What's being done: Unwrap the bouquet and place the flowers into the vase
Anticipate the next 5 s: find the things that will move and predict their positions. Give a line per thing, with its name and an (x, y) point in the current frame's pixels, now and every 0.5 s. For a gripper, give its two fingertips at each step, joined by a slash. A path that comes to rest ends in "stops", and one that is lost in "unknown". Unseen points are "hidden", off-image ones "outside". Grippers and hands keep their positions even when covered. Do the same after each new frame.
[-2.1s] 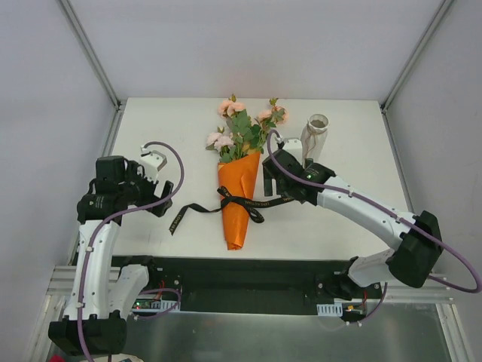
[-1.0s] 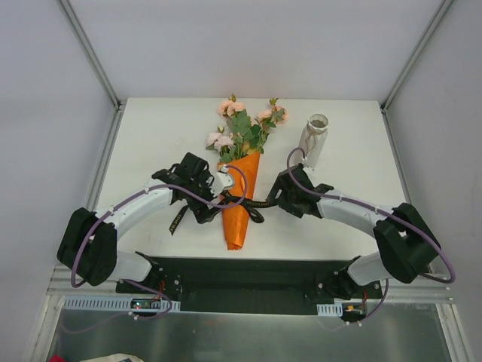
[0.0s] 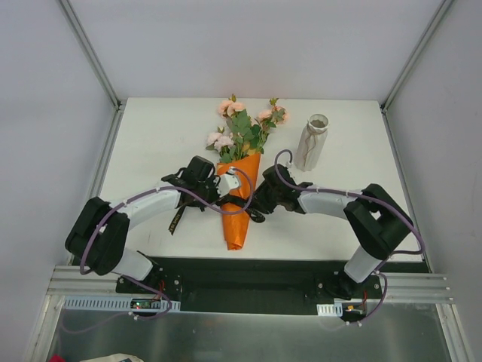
black ribbon: (228, 205) (220, 200) (216, 198) (216, 202) (217, 206) stops
orange wrapping paper: (237, 196) (247, 193) (250, 191) (244, 191) (239, 191) (238, 191) (239, 190) (234, 189) (231, 189) (233, 192) (235, 193)
robot's left gripper: (213, 201)/(214, 203) (200, 190)/(200, 191) (122, 171)/(123, 172) (112, 182)/(140, 189) (124, 189)/(151, 196) (128, 188)/(155, 195) (129, 190)/(156, 195) (130, 189)/(157, 195) (129, 186)/(156, 192) (128, 185)/(155, 191) (131, 179)/(158, 187)
robot's right gripper: (247, 200)/(253, 206) (265, 190)/(265, 190) (305, 185)/(306, 186) (317, 186)/(345, 196) (230, 231)/(246, 206) (223, 240)/(232, 214) (227, 224)/(236, 201) (220, 207)/(237, 187) (234, 206)/(258, 190) (224, 213)/(244, 196) (251, 184)/(280, 173)

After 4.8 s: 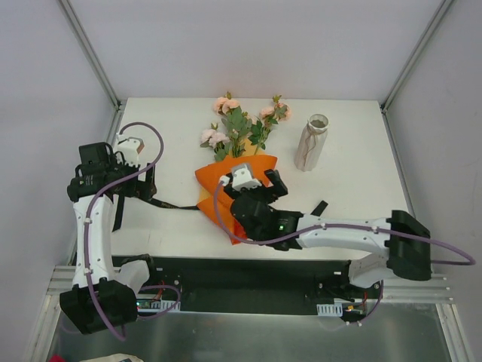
orange wrapping paper: (235, 194) (235, 192) (235, 192) (240, 192) (238, 196) (239, 200) (240, 201) (240, 201) (241, 202) stops
robot's left gripper: (128, 183)/(155, 189) (135, 178)/(161, 186) (135, 178)/(161, 186) (135, 178)/(162, 187) (163, 171)/(185, 186) (203, 159)/(221, 176) (213, 176)/(227, 188) (221, 179)/(222, 180) (223, 181)/(224, 182) (218, 224)/(218, 226) (197, 190)/(198, 193)
robot's right gripper: (248, 181)/(275, 171) (221, 216)/(239, 200) (229, 211)/(246, 194) (242, 194)/(261, 181) (272, 188)/(301, 187) (321, 156)/(352, 170) (324, 159)/(354, 171) (327, 160)/(352, 171) (322, 160)/(350, 167) (276, 145)/(302, 145) (251, 181)/(267, 180)

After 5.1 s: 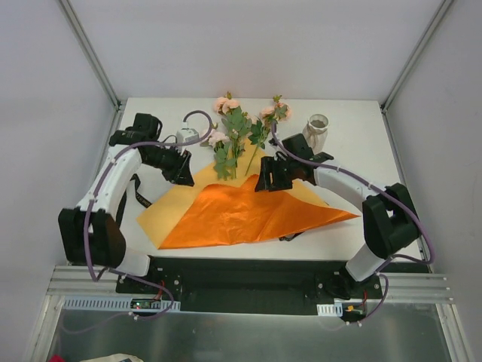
orange wrapping paper: (243, 205) (243, 205) (243, 205) (243, 205) (243, 205) (243, 205) (244, 206) (245, 221) (246, 238) (246, 243) (246, 243)
robot's left gripper: (193, 181)/(195, 184) (209, 182)/(212, 188) (212, 176)/(219, 183) (211, 174)/(219, 182) (216, 180)/(220, 184) (220, 183)/(220, 183) (227, 210)/(227, 211) (211, 258)/(204, 268) (215, 231)/(200, 263) (183, 191)/(196, 207) (179, 196)/(196, 208)
robot's right gripper: (256, 190)/(269, 189) (255, 188)/(266, 187) (257, 182)/(268, 180) (257, 182)/(267, 180) (258, 180)/(265, 179) (259, 180)/(265, 179) (265, 161)/(277, 159) (250, 192)/(260, 187) (255, 215)/(271, 208) (236, 175)/(245, 171) (237, 176)/(246, 173)

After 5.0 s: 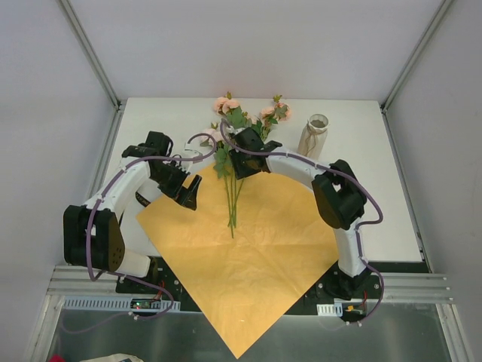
long peach flower stem with two blooms: (234, 155) (234, 155) (234, 155) (230, 157) (237, 157) (245, 162) (246, 167) (245, 162) (268, 120) (314, 50) (346, 21)
pale pink flower stem: (224, 176) (224, 176) (224, 176) (218, 178) (213, 179) stops
robot's left gripper: (179, 195)/(196, 207) (172, 184)/(191, 191) (167, 178)/(187, 183) (166, 178)/(186, 184) (165, 179)/(185, 185) (163, 178)/(183, 185) (163, 177)/(183, 185) (162, 180)/(182, 188) (157, 177)/(179, 184) (156, 176)/(177, 184) (154, 180)/(177, 187)
robot's right gripper: (237, 176)/(246, 173) (234, 177)/(243, 174) (233, 175)/(239, 172) (238, 175)/(239, 174) (246, 160)/(246, 160) (261, 186)/(262, 186) (247, 174)/(256, 171) (252, 175)/(253, 174) (254, 122)/(254, 122) (311, 27)/(312, 27) (334, 51)/(334, 51)

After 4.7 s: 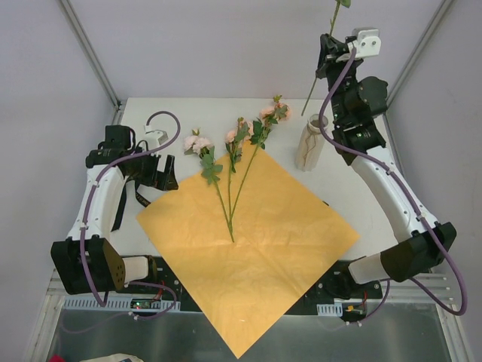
long peach flower stem with two blooms: (335, 17) (356, 24) (375, 30) (367, 34) (339, 50) (322, 74) stops
short peach flower stem with bud: (234, 167) (234, 167) (234, 167) (234, 167) (234, 167) (234, 167) (234, 167) (234, 167) (234, 167) (236, 165) (242, 131)
robot's right gripper: (325, 34)/(326, 34) (340, 52)/(340, 52) (361, 43)/(362, 43) (355, 49)/(356, 49) (325, 75)/(336, 75) (294, 96)/(310, 93) (233, 153)/(250, 145) (223, 164)/(239, 159) (228, 171)/(238, 168) (231, 168)/(233, 168) (229, 132)/(231, 131)

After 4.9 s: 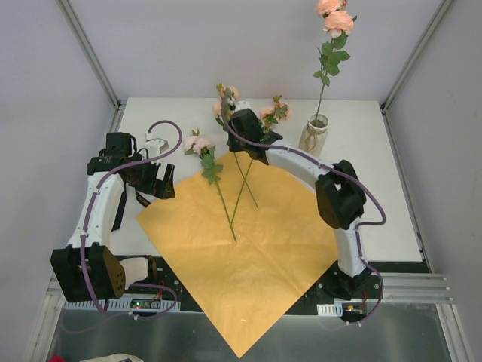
short peach flower stem with bud: (235, 139) (290, 78) (348, 50) (354, 51) (352, 66) (338, 86) (325, 103) stops
pale pink flower stem: (213, 179) (213, 179) (213, 179) (213, 179) (213, 179) (213, 179) (213, 179) (213, 179) (213, 179) (212, 178) (213, 167)
robot's left gripper: (152, 186)/(174, 194) (143, 185)/(168, 190) (136, 184)/(162, 188) (141, 183)/(166, 190) stops
robot's right gripper: (230, 142)/(232, 142) (271, 63)/(274, 62) (340, 49)/(343, 48) (350, 44)/(353, 45) (342, 59)/(353, 61) (330, 65)/(347, 67) (311, 100)/(329, 100) (225, 155)/(239, 147) (204, 182)/(214, 174) (209, 184)/(219, 177) (214, 176)/(214, 176)

